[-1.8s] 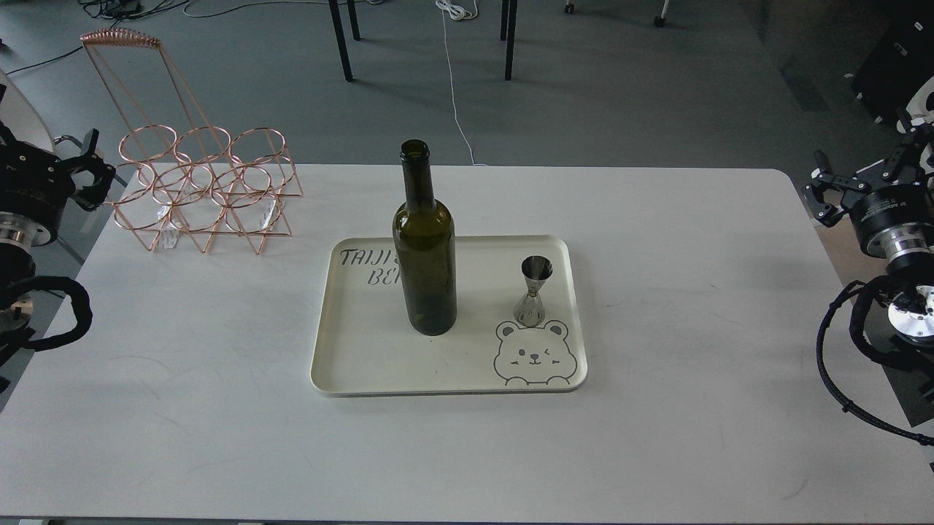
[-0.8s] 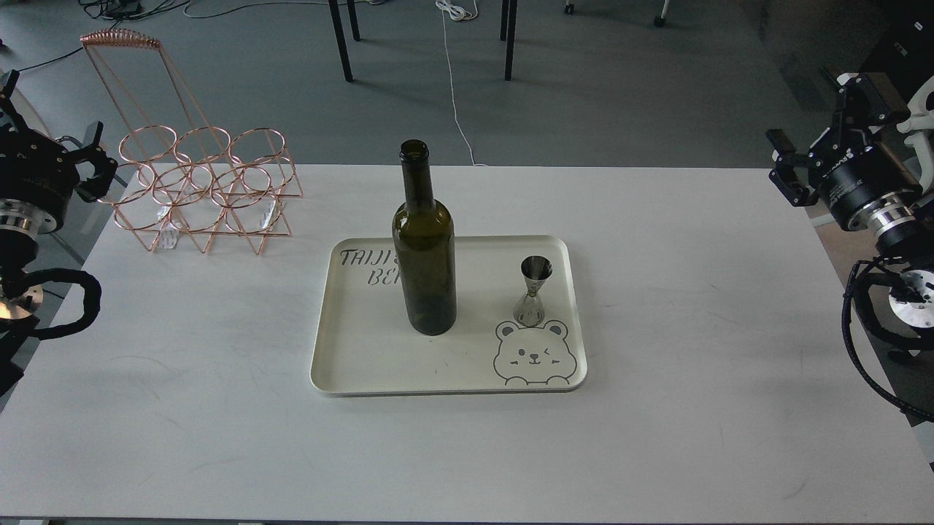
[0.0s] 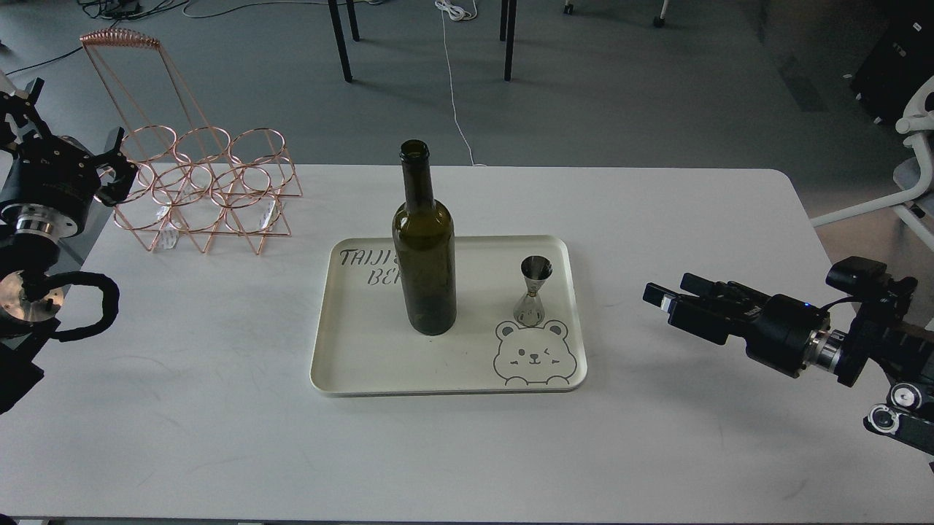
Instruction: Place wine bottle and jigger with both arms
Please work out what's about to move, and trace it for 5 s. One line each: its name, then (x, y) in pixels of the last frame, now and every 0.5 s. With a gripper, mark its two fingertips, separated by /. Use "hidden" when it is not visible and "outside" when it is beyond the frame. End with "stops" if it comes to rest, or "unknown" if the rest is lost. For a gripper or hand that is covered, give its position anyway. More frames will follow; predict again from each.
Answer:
steel jigger: (533, 292) (533, 292) (533, 292) (532, 293) (537, 297) (579, 263) (657, 252) (721, 273) (712, 287) (709, 293) (709, 295)
robot's left gripper: (36, 85)/(112, 126) (42, 87)/(117, 128) (33, 88)/(109, 129) (29, 89)/(105, 130) (17, 86)/(95, 128) outside/(79, 122) outside/(76, 122) (8, 80)/(88, 122) (9, 77)/(89, 120) (5, 74)/(85, 117) (2, 72)/(83, 115)
robot's right gripper: (642, 295)/(676, 285) (561, 301)/(595, 272) (512, 306)/(540, 279) (507, 297)/(522, 283) (515, 300)/(517, 298) (553, 228)/(554, 227) (655, 203)/(658, 202) (699, 245)/(704, 243) (692, 263)/(706, 260) (689, 269)/(710, 264) (702, 287)/(738, 277)

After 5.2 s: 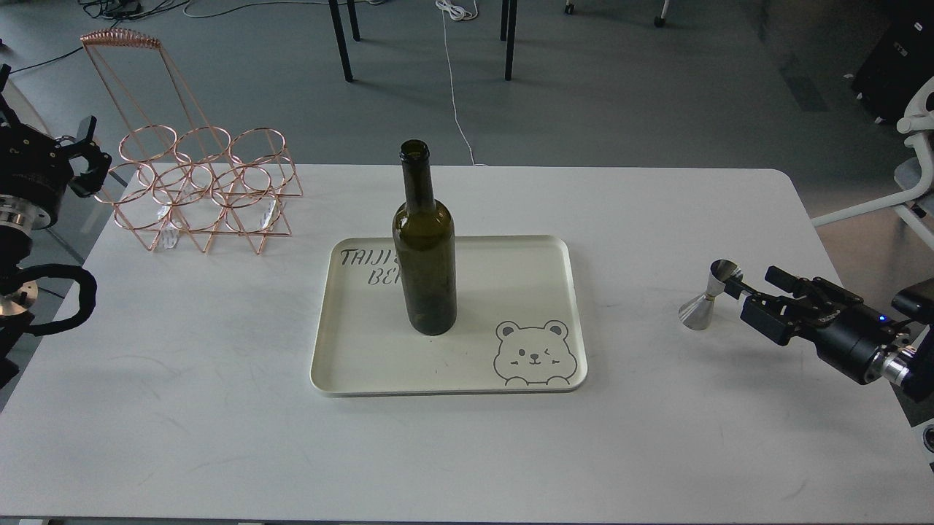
dark green wine bottle: (425, 248) (425, 248) (425, 248) (425, 248) (425, 248) (425, 248) (425, 248) (425, 248) (409, 228) (284, 104) (216, 96)
robot's left gripper: (2, 72)/(83, 115) outside/(68, 94) (23, 5)/(100, 74) (172, 40)/(191, 104) (336, 166)/(303, 152) (448, 220)/(412, 177) (446, 193)/(415, 160) (445, 176)/(433, 164) (421, 147)/(415, 141) outside outside
robot's right gripper: (733, 286)/(771, 275) (838, 103)/(877, 115) outside/(849, 49) outside/(918, 47) outside/(932, 28) outside/(930, 33) outside/(929, 38) outside/(930, 37) outside/(933, 35) stops

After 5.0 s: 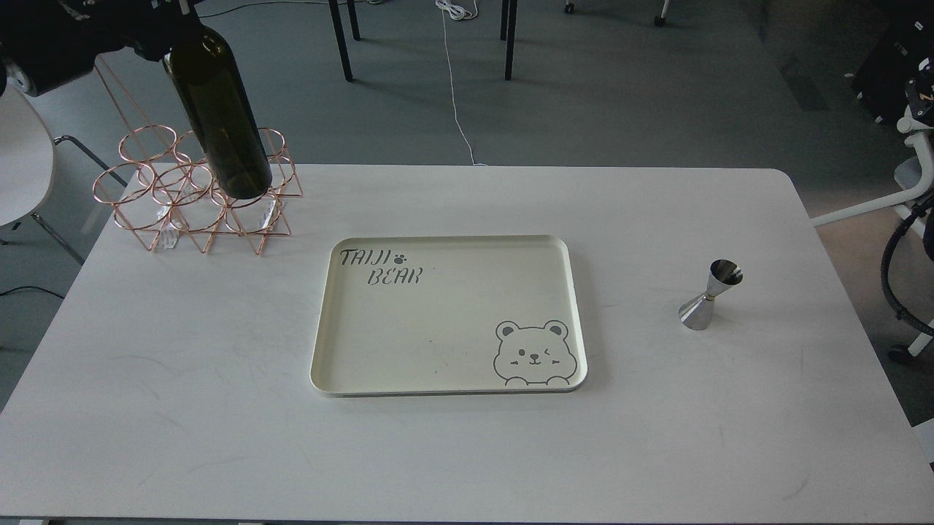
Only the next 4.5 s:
dark green wine bottle: (215, 96) (207, 99) (212, 105) (220, 127) (229, 137) (236, 162) (228, 162) stops
robot's left gripper: outside outside outside (204, 20)/(197, 17) (222, 39)/(210, 34) (233, 50)/(199, 36) outside outside outside outside/(44, 132)
robot's right gripper: outside outside outside outside outside outside outside outside outside/(927, 86) outside/(865, 153)

